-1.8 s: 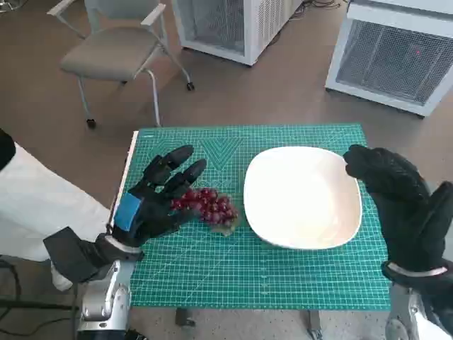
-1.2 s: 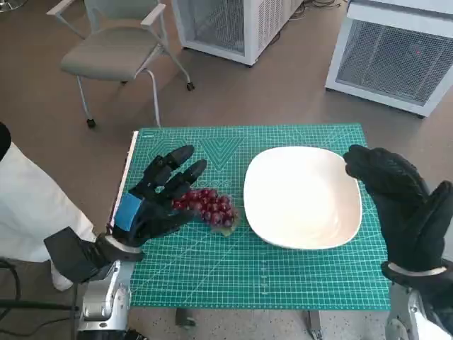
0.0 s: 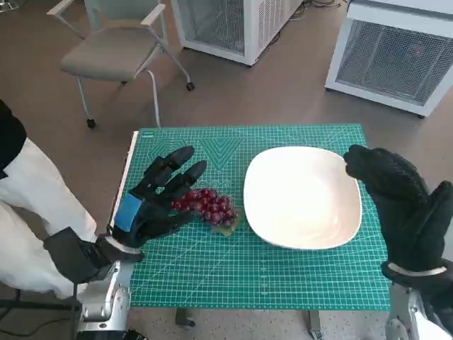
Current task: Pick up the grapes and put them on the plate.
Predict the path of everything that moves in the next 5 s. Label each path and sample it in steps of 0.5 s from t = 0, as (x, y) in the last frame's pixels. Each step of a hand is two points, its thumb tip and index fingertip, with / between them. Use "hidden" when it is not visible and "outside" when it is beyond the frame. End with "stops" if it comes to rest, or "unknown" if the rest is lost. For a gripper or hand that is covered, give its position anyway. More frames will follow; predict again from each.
left black-gloved robot hand: (196, 213)/(205, 164) (196, 225)/(206, 170) (197, 238)/(207, 177) (200, 232)/(209, 176) (204, 222)/(213, 173) (208, 212)/(217, 169) (209, 215)/(221, 180) (207, 218)/(222, 186) stops

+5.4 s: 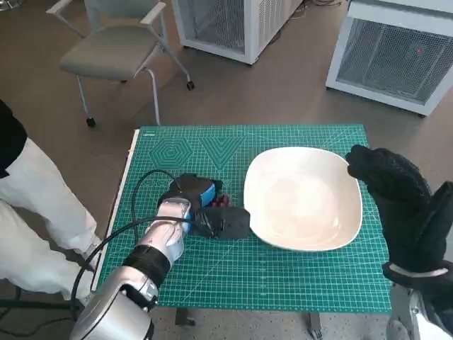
bunch of red grapes: (207, 210) (207, 210) (206, 207) (204, 195) (202, 171) (200, 166) (203, 170) (218, 170) (263, 158) (278, 159) (293, 160)
left black-gloved robot hand: (207, 217)/(221, 188) (207, 217)/(221, 188) (206, 215)/(220, 186) (203, 204)/(219, 174) (199, 182)/(218, 153) (196, 178)/(216, 148) (199, 181)/(222, 154) (213, 181)/(238, 154) (255, 170)/(289, 139) (269, 170)/(306, 141) (283, 170)/(323, 142)
right black-gloved robot hand: (449, 183)/(356, 148) (448, 183)/(356, 148) (448, 183)/(355, 148) (448, 183)/(355, 148) (446, 183)/(354, 148) (446, 184)/(354, 149) (447, 184)/(354, 148) (449, 185)/(356, 148) (451, 189)/(358, 150) (452, 195)/(362, 152) (452, 201)/(366, 154)

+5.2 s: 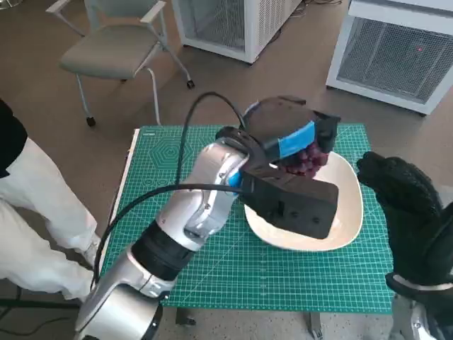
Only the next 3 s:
bunch of red grapes: (299, 160) (287, 191) (285, 197) (285, 197) (289, 197) (288, 198) (285, 198)
left black-gloved robot hand: (288, 170)/(330, 143) (293, 168)/(342, 125) (292, 160)/(336, 107) (254, 157)/(278, 94) (218, 171)/(219, 110) (204, 188)/(200, 131) (203, 201)/(205, 146)
right black-gloved robot hand: (452, 204)/(367, 155) (452, 205)/(367, 155) (452, 205)/(367, 156) (452, 205)/(368, 155) (452, 199)/(365, 152) (451, 193)/(362, 151) (449, 190)/(360, 152)

